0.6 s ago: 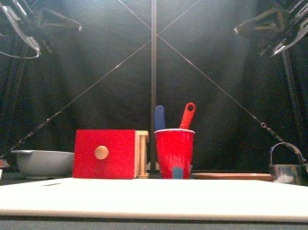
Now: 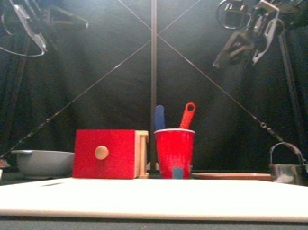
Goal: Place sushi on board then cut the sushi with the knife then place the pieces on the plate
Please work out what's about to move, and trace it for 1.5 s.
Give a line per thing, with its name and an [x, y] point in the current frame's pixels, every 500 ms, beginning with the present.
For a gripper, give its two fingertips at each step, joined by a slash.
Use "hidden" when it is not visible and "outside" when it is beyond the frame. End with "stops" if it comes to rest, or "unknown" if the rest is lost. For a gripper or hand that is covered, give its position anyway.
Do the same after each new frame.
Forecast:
left gripper: [88, 26]/[57, 51] [91, 35]/[59, 58] [91, 41]/[60, 61] [89, 54]/[56, 70]
right gripper: [215, 66]/[242, 72] [221, 98]/[230, 93] [209, 103]/[216, 98] [162, 106]/[169, 103]

